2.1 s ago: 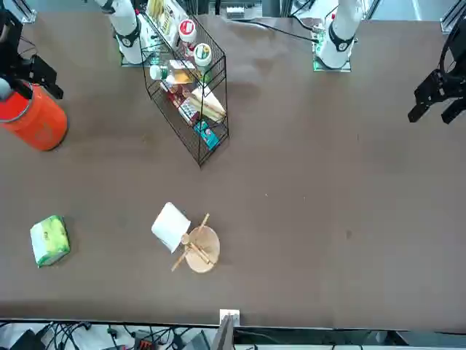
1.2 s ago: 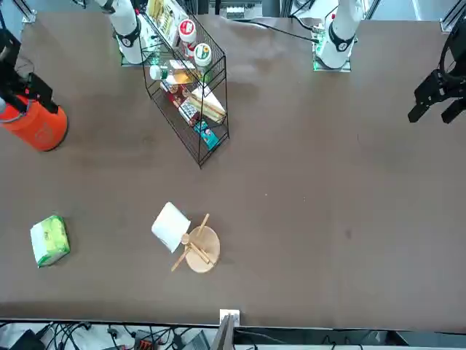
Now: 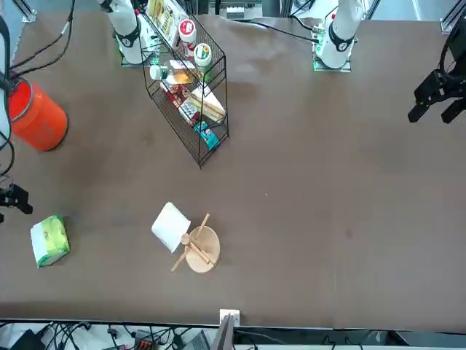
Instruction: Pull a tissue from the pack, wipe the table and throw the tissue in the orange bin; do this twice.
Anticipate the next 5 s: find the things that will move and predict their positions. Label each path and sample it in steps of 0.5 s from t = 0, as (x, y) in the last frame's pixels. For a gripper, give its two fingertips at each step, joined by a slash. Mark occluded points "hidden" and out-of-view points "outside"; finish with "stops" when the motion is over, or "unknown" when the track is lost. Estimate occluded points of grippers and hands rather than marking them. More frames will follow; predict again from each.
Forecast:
left gripper: (30, 211)/(1, 220) (34, 221)/(6, 231) (37, 230)/(11, 242) (41, 240)/(16, 252) (43, 241)/(21, 253) (43, 242)/(25, 252) (43, 242)/(28, 251) (44, 242)/(31, 250) (44, 241)/(34, 249) (44, 242)/(37, 247) (43, 243)/(41, 244)

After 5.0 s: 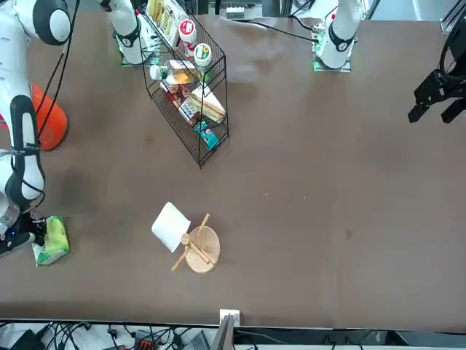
white tissue: (39, 243) (36, 241) (33, 239) (29, 233) (27, 222) (28, 209) (44, 192) (75, 163) (104, 139) (123, 128) (137, 129)
left gripper: (43, 243)/(41, 244) (37, 238)/(35, 240) (31, 234)/(29, 236) (23, 226)/(21, 229) (20, 215)/(18, 218) (21, 203)/(20, 206) (39, 185)/(38, 189) (72, 160)/(71, 163) (100, 136)/(100, 140) (120, 125)/(119, 128) (135, 123)/(134, 127)

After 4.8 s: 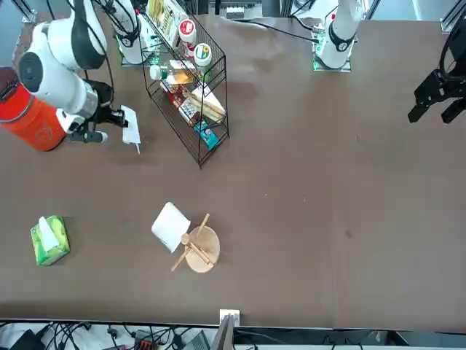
white tissue: (130, 126) (141, 130) (145, 132) (147, 134) (145, 136) stops
left gripper: (128, 122)/(127, 126) (139, 124)/(139, 128) (144, 126)/(142, 130) (144, 127)/(142, 131) (141, 131)/(139, 135) (144, 135)/(142, 139) (153, 137)/(152, 140) (158, 138)/(156, 141) (156, 139)/(154, 142) (153, 139)/(151, 141) (151, 138)/(150, 141)

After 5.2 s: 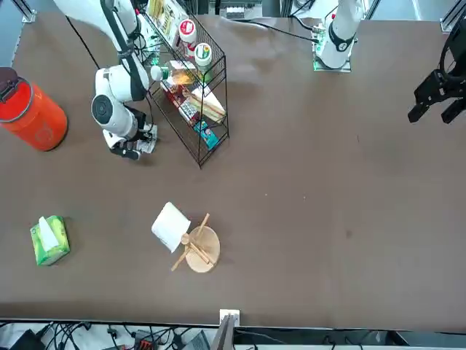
white tissue: (147, 139) (148, 140) (147, 137) (139, 129) (121, 123) (94, 114) (58, 105) (27, 100) (13, 100) (9, 105) (6, 109)
left gripper: (151, 139)/(150, 141) (155, 144)/(153, 147) (150, 137)/(148, 140) (134, 126)/(133, 130) (115, 120)/(114, 124) (87, 109)/(85, 113) (48, 94)/(47, 98) (20, 85)/(19, 89) (6, 86)/(5, 90) (3, 92)/(2, 97) (7, 101)/(5, 105)

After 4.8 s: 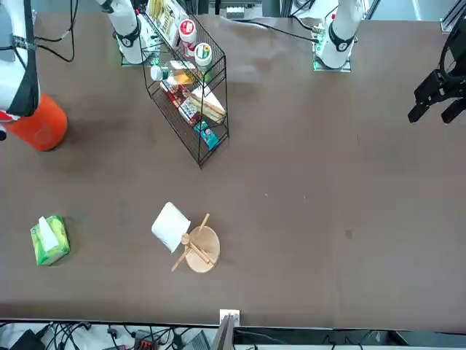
white tissue: (6, 109) hidden hidden hidden hidden hidden hidden hidden hidden hidden (17, 103)
left gripper: (4, 98)/(2, 102) (9, 105)/(7, 109) (16, 109)/(13, 112) (19, 110)/(16, 113) (22, 111)/(20, 114) (25, 112)/(21, 114) (26, 109)/(14, 114) (22, 106)/(0, 115) (21, 109)/(0, 119) (23, 113)/(0, 124) (18, 110)/(0, 120)

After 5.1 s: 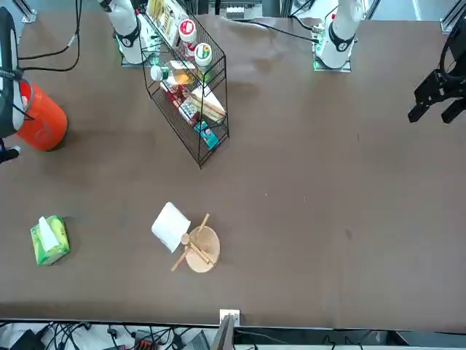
white tissue: (48, 234) (48, 234) (48, 234) (48, 234) (48, 234) hidden hidden hidden hidden (37, 234) (33, 233)
left gripper: (17, 109)/(0, 120) (7, 103)/(0, 113) (15, 139)/(0, 149) (41, 192)/(16, 205) (55, 211)/(35, 227) (60, 219)/(42, 234) (60, 225)/(49, 234) (55, 228)/(53, 230) (48, 226)/(46, 228) (37, 218)/(35, 220) (31, 208)/(28, 210)

